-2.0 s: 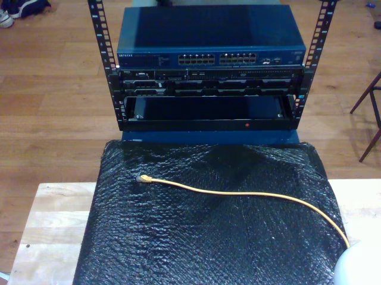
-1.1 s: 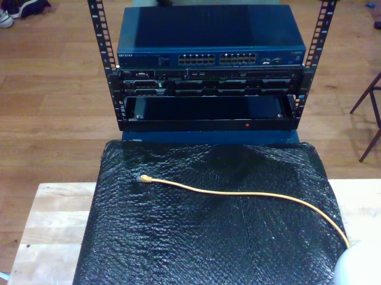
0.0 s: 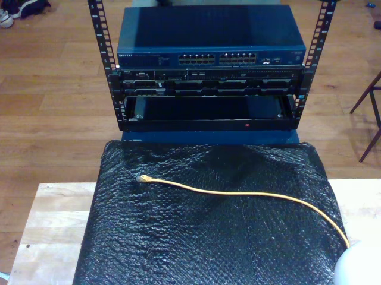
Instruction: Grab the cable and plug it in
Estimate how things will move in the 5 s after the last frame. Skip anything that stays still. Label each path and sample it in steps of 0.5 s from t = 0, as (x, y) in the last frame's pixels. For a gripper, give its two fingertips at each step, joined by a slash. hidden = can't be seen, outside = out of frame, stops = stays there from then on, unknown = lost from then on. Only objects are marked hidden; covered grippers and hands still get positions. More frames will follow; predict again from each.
robot's left gripper: outside outside outside outside outside outside (45, 270)/outside (53, 259)/outside (53, 259)/outside (54, 261)/outside (55, 264)/outside
robot's right gripper: outside outside outside outside outside outside outside outside/(380, 153) (315, 167)/(314, 134) (244, 166)/(244, 137) (199, 176)/(200, 147)

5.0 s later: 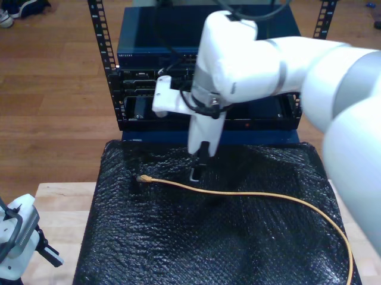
yellow ethernet cable: (265, 194) (265, 194) (265, 194) (265, 194) (265, 194) (265, 194) (265, 194) (265, 194) (267, 192) (279, 193) (301, 205)
robot's left gripper: (55, 264)/outside (51, 258)/outside (51, 259)/outside (51, 259)/outside (51, 259)/outside (51, 259)/outside (51, 259)/outside (52, 259)/outside (52, 259)/outside (55, 263)/outside (69, 246)/(55, 281)
robot's right gripper: (199, 176)/(200, 147) (170, 183)/(179, 155) (144, 181)/(155, 155) (149, 184)/(158, 162) (151, 183)/(159, 168) (152, 182)/(158, 169) (153, 180)/(157, 171) (153, 180)/(156, 174) (159, 170)/(161, 166) (172, 164)/(172, 159) (224, 167)/(224, 162)

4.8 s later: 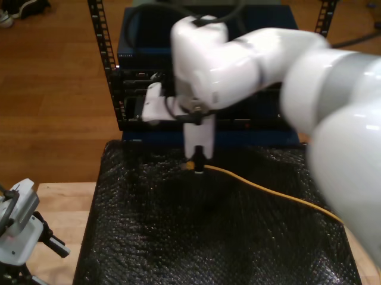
yellow ethernet cable: (295, 199) (311, 212) (312, 223) (308, 227) (302, 221) (298, 217) (297, 216) (297, 215) (297, 213) (296, 211) (296, 210)
robot's left gripper: (62, 255)/outside (100, 223)/(87, 259) (171, 189)/(158, 224) (198, 176)/(186, 212) (202, 154)/(195, 190) (212, 146)/(207, 180) (211, 152)/(208, 177) (212, 158)/(210, 174) (213, 160)/(212, 168) (213, 164)/(212, 169) (207, 157)/(207, 161)
robot's right gripper: (202, 167)/(202, 163) (252, 175)/(252, 170) (264, 194)/(264, 188) (252, 188)/(252, 183) (240, 177)/(240, 172) (231, 168)/(232, 163) (232, 168)/(232, 163) (232, 166)/(232, 161) (232, 166)/(232, 161) (232, 167)/(233, 158) (241, 177)/(239, 141)

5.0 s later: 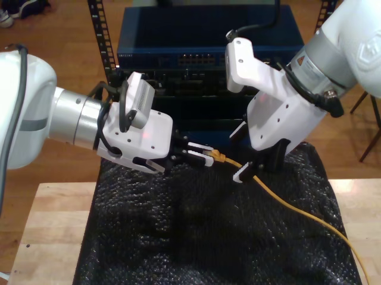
yellow ethernet cable: (296, 210) (295, 208) (294, 206) (288, 195) (288, 189) (286, 186) (283, 188) (287, 181) (288, 178) (288, 177) (286, 180)
robot's left gripper: (207, 157)/(207, 161) (206, 155)/(206, 158) (205, 154)/(204, 157) (196, 143)/(194, 145) (191, 137)/(189, 138) (184, 130)/(180, 131) (182, 131)/(177, 132) (180, 132)/(176, 133) stops
robot's right gripper: (241, 177)/(239, 141) (251, 167)/(241, 122) (260, 158)/(249, 106) (253, 151)/(240, 91) (230, 159)/(215, 100) (207, 160)/(194, 103) (206, 141)/(199, 98) (204, 135)/(199, 104) (201, 132)/(197, 107) (200, 131)/(197, 109) (199, 130)/(196, 111)

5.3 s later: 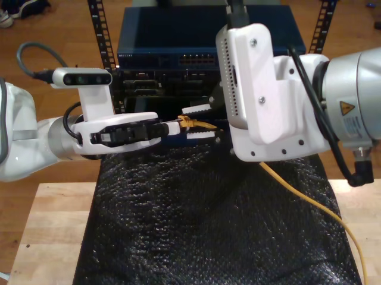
yellow ethernet cable: (283, 183) (288, 174) (287, 174) (303, 169) (321, 167) (330, 168) (340, 169) (344, 169) (345, 172) (346, 178) (346, 178)
robot's left gripper: (179, 133)/(174, 134) (179, 133)/(174, 134) (185, 131)/(158, 136) (163, 104)/(133, 113) (132, 112)/(115, 126) (83, 160)/(63, 189) outside outside outside outside outside
robot's right gripper: (196, 132)/(193, 114) (194, 129)/(193, 121) (194, 128)/(193, 121) (214, 110)/(214, 103) (281, 121)/(282, 116) (294, 146)/(294, 142) (296, 150)/(297, 145) (295, 151)/(296, 147) (296, 154)/(296, 150) (298, 162)/(298, 158) (297, 163)/(298, 159)

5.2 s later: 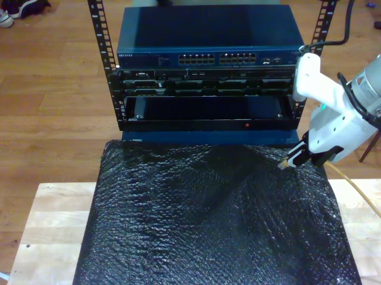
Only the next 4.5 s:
yellow ethernet cable: (346, 178) (342, 179) (335, 179) (322, 175) (317, 172) (315, 172) (313, 170) (313, 167) (314, 165) (314, 162)
robot's right gripper: (298, 163)/(299, 159) (283, 149)/(283, 145) (274, 131)/(274, 127) (253, 107)/(253, 102) (243, 107)/(243, 102) (239, 97)/(238, 92) (233, 102)/(232, 97) (236, 98)/(236, 94) (238, 91)/(238, 87) (242, 78)/(243, 74)

